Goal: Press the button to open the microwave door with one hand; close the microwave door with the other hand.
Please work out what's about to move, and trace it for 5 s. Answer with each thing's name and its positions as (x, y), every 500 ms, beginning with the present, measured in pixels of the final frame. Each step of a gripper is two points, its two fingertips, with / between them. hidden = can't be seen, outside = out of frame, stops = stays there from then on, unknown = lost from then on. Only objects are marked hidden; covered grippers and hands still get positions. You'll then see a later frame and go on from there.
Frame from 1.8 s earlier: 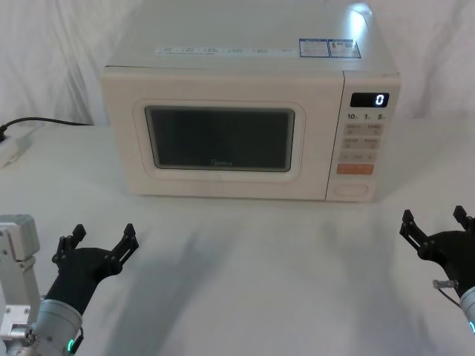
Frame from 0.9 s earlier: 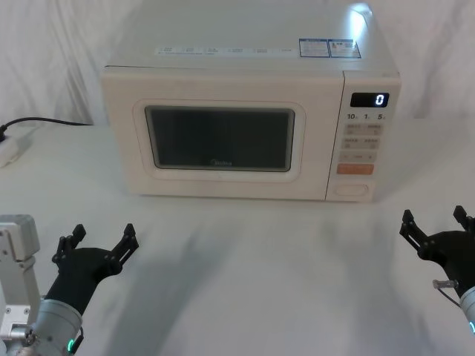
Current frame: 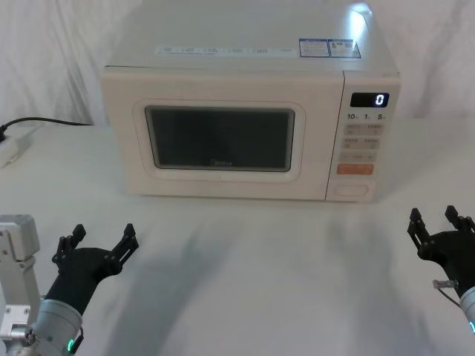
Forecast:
robot's right gripper: (419, 206)/(452, 204) (432, 207)/(442, 206) (437, 208)/(438, 208) (437, 206)/(439, 206) (421, 193)/(422, 193) (396, 186)/(398, 186) (381, 189)/(383, 189) (367, 192)/(368, 192) (356, 191)/(358, 191) (353, 187)/(354, 187) (354, 187)/(355, 187)

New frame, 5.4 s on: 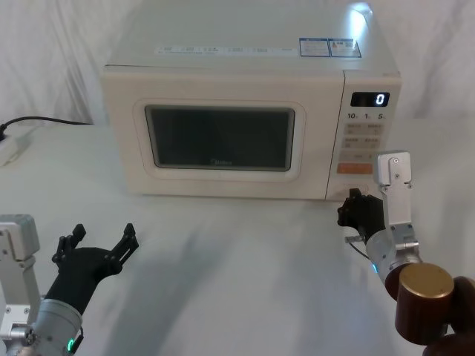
microwave door: (225, 133) (225, 133) (225, 133) (225, 133) (225, 133) (223, 143) (199, 187) (167, 211) (158, 213) stops
robot's right gripper: (355, 188)/(356, 187) (354, 188)/(356, 188) (353, 186)/(355, 186) (353, 186)/(354, 186) (355, 183)/(356, 183) (356, 179)/(357, 179) (356, 176)/(357, 176) (355, 183)/(356, 183) (356, 192)/(358, 192) (372, 195)/(374, 195) (413, 190)/(415, 190)

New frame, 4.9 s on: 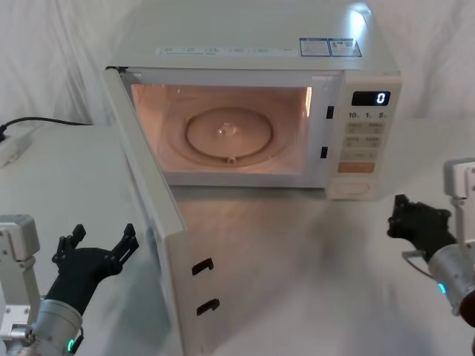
robot's left gripper: (80, 223)/(126, 221) (80, 223)/(126, 221) (80, 223)/(126, 221) (80, 223)/(126, 221) (80, 223)/(126, 221) (80, 223)/(126, 221) (80, 223)/(126, 221) (80, 223)/(126, 221) (82, 223)/(124, 221) (93, 222)/(113, 222) (101, 225)/(102, 225)
robot's right gripper: (404, 193)/(405, 193) (445, 183)/(447, 183) (452, 183)/(466, 184) (442, 184)/outside (437, 184)/outside stops

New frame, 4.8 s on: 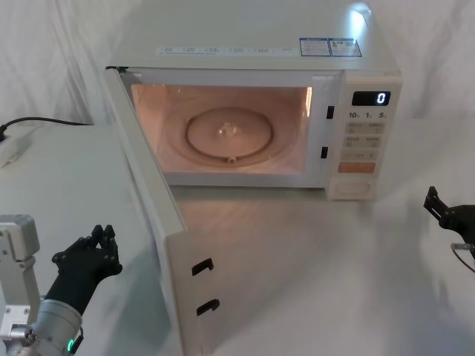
microwave door: (156, 214) (156, 214) (156, 214) (156, 214) (156, 214) (179, 204) (197, 191) (215, 174) (224, 160) (227, 150) (228, 143)
robot's left gripper: (98, 223)/(106, 223) (97, 224)/(99, 224) (73, 225)/(75, 225) (67, 192)/(69, 192) (115, 175)/(116, 175) (155, 162)/(156, 162) (179, 143)/(180, 143) (213, 125)/(214, 125) (229, 120)/(230, 120) (225, 108)/(226, 108) (231, 103)/(232, 103)

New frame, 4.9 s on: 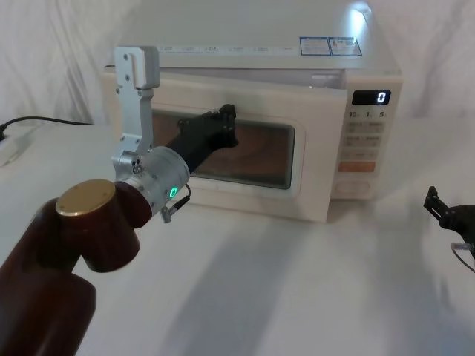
microwave door: (228, 144) (228, 140) (227, 137) (227, 135) stops
robot's left gripper: (230, 104)/(231, 104) (232, 95)/(233, 95) (230, 92)/(232, 93) (230, 89)/(231, 89) (230, 89)/(231, 89) (230, 89)/(232, 89) (230, 93)/(231, 93) (206, 100)/(209, 100) (159, 119)/(180, 121) (114, 150)/(157, 156) (98, 183)/(144, 188)

